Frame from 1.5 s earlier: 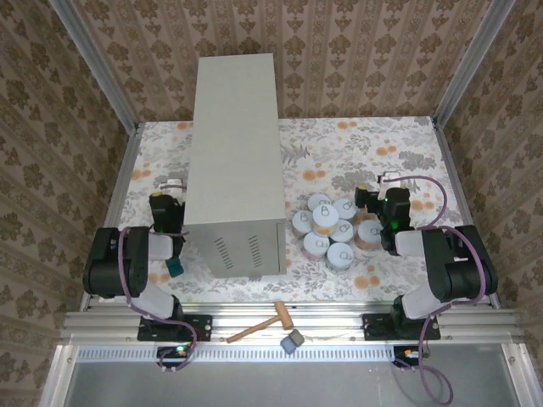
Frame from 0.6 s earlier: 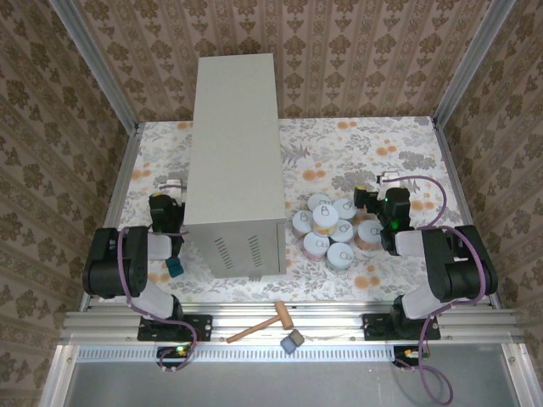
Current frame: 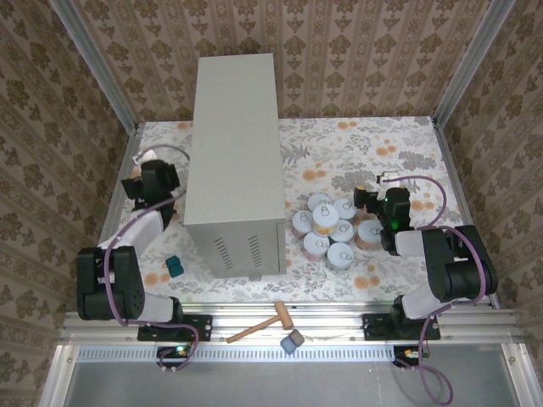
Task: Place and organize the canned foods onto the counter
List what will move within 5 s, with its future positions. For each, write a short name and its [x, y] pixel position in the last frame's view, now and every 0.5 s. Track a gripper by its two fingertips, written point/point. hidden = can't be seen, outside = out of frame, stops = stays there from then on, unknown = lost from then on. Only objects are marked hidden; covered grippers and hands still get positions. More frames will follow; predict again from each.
yellow-label can: [325, 220] [325, 220] [325, 220] [325, 220] [325, 220] hidden hidden hidden [328, 186] [320, 167] [287, 160]
robot's left gripper: [132, 179]/[163, 169] [102, 162]/[137, 147] [125, 140]/[165, 133] [180, 132]/[215, 140] [218, 148]/[245, 167] [268, 174]/[286, 208] [284, 178]/[300, 215] [285, 170]/[302, 208] [267, 157]/[288, 193] [255, 160]/[276, 195] [228, 145]/[254, 178]
robot's right gripper: [362, 186]/[391, 186] [361, 187]/[390, 186] [366, 158]/[397, 165] [330, 196]/[363, 190] [316, 215]/[348, 204] [315, 222]/[347, 214] [315, 223]/[344, 217] [316, 219]/[338, 215] [322, 205]/[344, 200] [313, 174]/[335, 164] [285, 165]/[304, 150]

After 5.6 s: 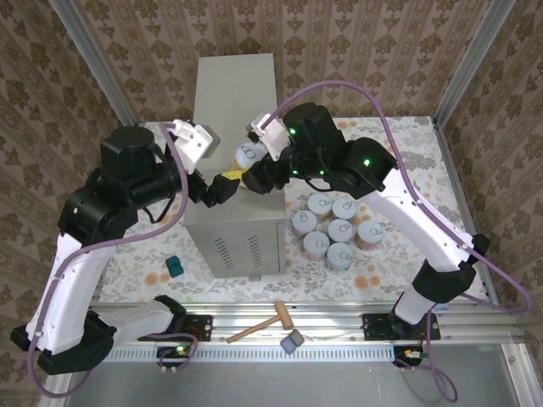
yellow-label can: [247, 163] [243, 162] [238, 161] [240, 160] [242, 160] [242, 147] [240, 127] [231, 101] [217, 80] [219, 70] [218, 66]
robot's left gripper: [209, 142]/[238, 173] [180, 146]/[216, 172] [181, 150]/[217, 174] [191, 149]/[225, 173] [217, 142]/[247, 165] [235, 144]/[256, 161] [235, 121]/[255, 136] [221, 81]/[243, 92] [208, 66]/[229, 74] [212, 59]/[232, 66] [209, 55]/[232, 63]
robot's right gripper: [243, 173]/[261, 153] [232, 171]/[250, 150] [229, 170]/[249, 147] [235, 166]/[261, 135] [300, 173]/[332, 142] [322, 194]/[353, 164] [320, 207]/[349, 176] [312, 223]/[336, 191] [309, 222]/[332, 190] [305, 223]/[329, 192] [303, 222]/[327, 192]

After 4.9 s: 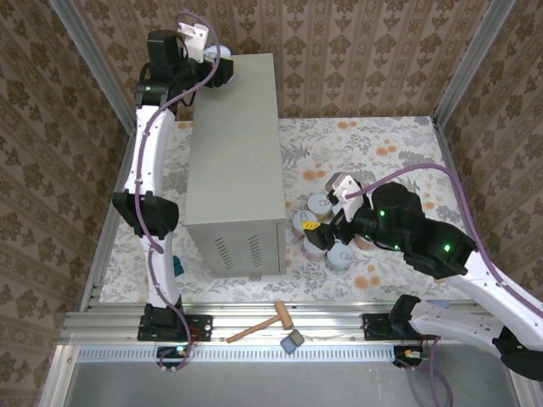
robot's left gripper: [209, 55]/[231, 62] [207, 51]/[235, 61] [197, 48]/[227, 60] [246, 109]/[271, 132] [254, 143]/[274, 177] [263, 156]/[280, 191] stops
robot's right gripper: [304, 222]/[328, 192] [302, 221]/[326, 192] [307, 217]/[333, 189] [324, 199]/[359, 185] [351, 207]/[385, 209] [358, 230]/[389, 237] [358, 229]/[388, 238] [358, 225]/[382, 233] [361, 226]/[383, 234] [362, 227]/[387, 236] [364, 228]/[386, 236]

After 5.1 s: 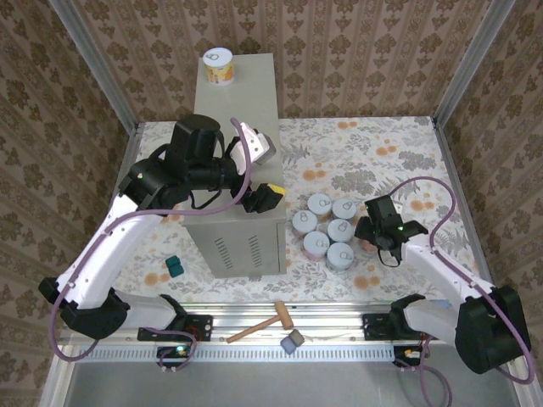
orange-label can: [372, 236] [367, 227] [346, 213] [328, 191] [318, 184] [311, 187] [305, 187] [298, 180] [287, 172] [285, 165] [283, 151]
robot's left gripper: [267, 158]/[284, 192] [267, 160]/[284, 195] [254, 175]/[269, 213] [256, 188]/[266, 227] [274, 186]/[283, 227] [287, 180]/[296, 224] [296, 180]/[303, 211] [289, 177]/[296, 205] [276, 169]/[284, 195] [277, 166]/[285, 191] [273, 153]/[284, 181]
robot's right gripper: [364, 228]/[386, 236] [357, 219]/[379, 223] [339, 208]/[360, 205] [320, 191]/[340, 181] [318, 185]/[334, 171] [311, 192]/[321, 176] [310, 189]/[319, 173] [304, 186]/[314, 165] [285, 191]/[298, 164] [271, 180]/[283, 159] [269, 161]/[284, 146]

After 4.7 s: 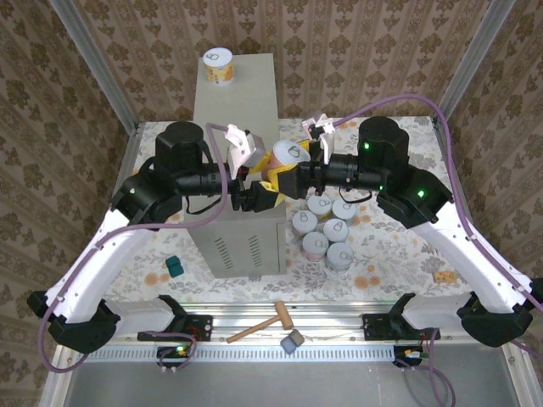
orange-label can: [285, 163] [281, 143] [273, 121] [266, 102] [269, 96] [267, 99] [265, 100] [264, 92] [263, 83] [264, 79] [265, 79]
robot's left gripper: [279, 166]/[287, 190] [265, 142]/[278, 174] [229, 154]/[250, 187] [206, 165]/[232, 198] [202, 165]/[230, 195] [203, 162]/[230, 191] [206, 161]/[232, 189] [205, 161]/[232, 189] [206, 162]/[233, 189] stops
robot's right gripper: [269, 173]/[281, 156] [270, 149]/[287, 134] [256, 134]/[277, 120] [250, 98]/[273, 86] [253, 101]/[275, 88] [251, 103]/[273, 90] [248, 103]/[273, 88] [256, 107]/[276, 94] [251, 89]/[271, 78] [253, 82]/[278, 70] [256, 85]/[281, 73]

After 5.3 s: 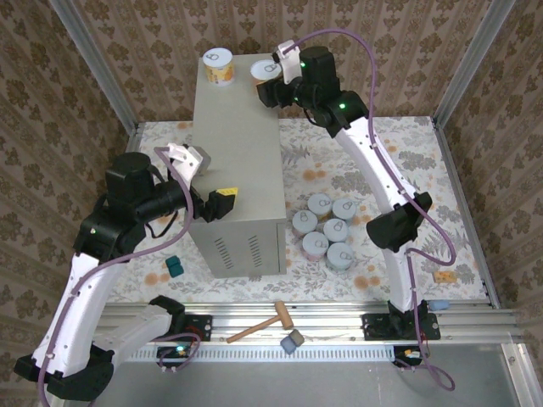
orange-label can: [266, 79] [262, 75] [255, 70] [252, 67] stops
robot's left gripper: [210, 163]/[236, 189] [209, 163]/[235, 190] [207, 164]/[233, 191] [207, 164]/[233, 191] [202, 164]/[229, 190] [201, 166]/[229, 191] [199, 156]/[227, 183] [228, 152]/[251, 183] [257, 157]/[277, 190] [251, 158]/[272, 191] [248, 158]/[270, 191]
robot's right gripper: [262, 84]/[284, 73] [260, 76]/[278, 67] [253, 74]/[271, 66] [250, 75]/[268, 67] [251, 73]/[269, 65] [253, 67]/[282, 54] [305, 118]/[338, 108] [346, 194]/[380, 194] [346, 217]/[378, 219] [333, 214]/[361, 215] [334, 210]/[359, 212]

